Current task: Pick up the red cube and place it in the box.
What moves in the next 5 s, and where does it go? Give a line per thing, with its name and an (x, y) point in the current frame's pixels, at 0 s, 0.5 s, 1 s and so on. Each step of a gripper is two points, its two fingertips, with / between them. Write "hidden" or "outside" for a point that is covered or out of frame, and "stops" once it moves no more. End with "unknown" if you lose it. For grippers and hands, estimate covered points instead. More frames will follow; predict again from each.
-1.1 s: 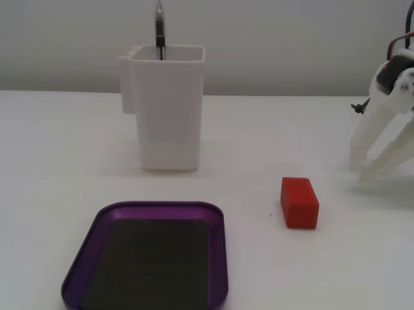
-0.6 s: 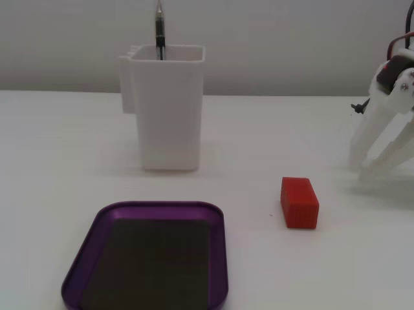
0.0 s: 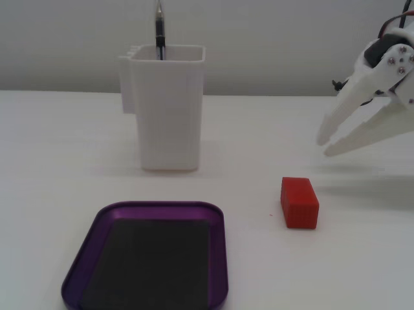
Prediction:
red block: (299, 203) (299, 203) (299, 203) (299, 203) (302, 203) (308, 205) (331, 121) (176, 205) (186, 223) (186, 222) (188, 233)
gripper: (329, 153)/(328, 152) (340, 104)/(326, 94) (312, 155)/(275, 152) (308, 195)/(272, 192) (303, 209)/(275, 205) (297, 208)/(288, 207) (308, 131)/(301, 126) (174, 209)/(162, 204) (186, 231)/(175, 229) (187, 231)/(176, 228) (198, 253)/(187, 251)

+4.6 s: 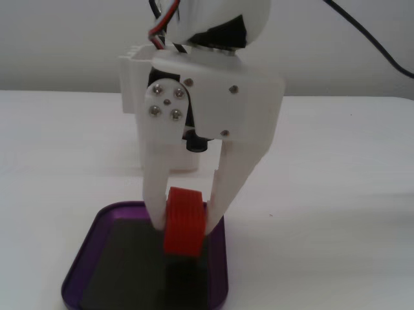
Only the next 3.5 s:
red block: (185, 222) (189, 236) (180, 245) (175, 245) stops
gripper: (186, 228)/(175, 226) (197, 252)/(185, 250) (173, 207)/(144, 200) (181, 131)/(143, 120) (308, 105)/(280, 100) (333, 128)/(313, 118) (352, 166)/(335, 155) (355, 182)/(339, 171)

